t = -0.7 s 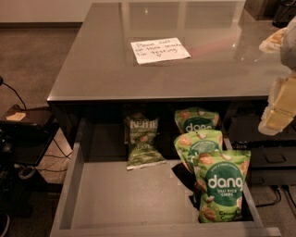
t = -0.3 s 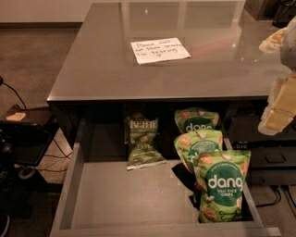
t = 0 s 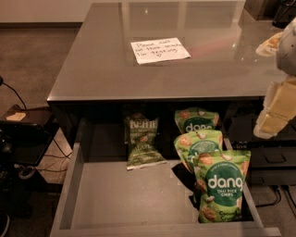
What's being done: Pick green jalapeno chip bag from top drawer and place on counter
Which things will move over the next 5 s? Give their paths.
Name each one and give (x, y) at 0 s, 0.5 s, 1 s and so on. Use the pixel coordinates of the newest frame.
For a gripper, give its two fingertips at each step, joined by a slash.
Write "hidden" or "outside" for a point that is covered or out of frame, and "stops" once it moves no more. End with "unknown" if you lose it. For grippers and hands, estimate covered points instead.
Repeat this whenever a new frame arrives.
robot gripper: (261, 135)/(258, 51) (229, 149)/(235, 68) (191, 159)/(206, 85) (162, 164)/(182, 98) (154, 165)/(174, 104) (146, 167)/(167, 109) (140, 166)/(161, 112) (136, 165)/(155, 114) (131, 163)/(150, 116) (135, 161)/(152, 120) (136, 160)/(151, 125)

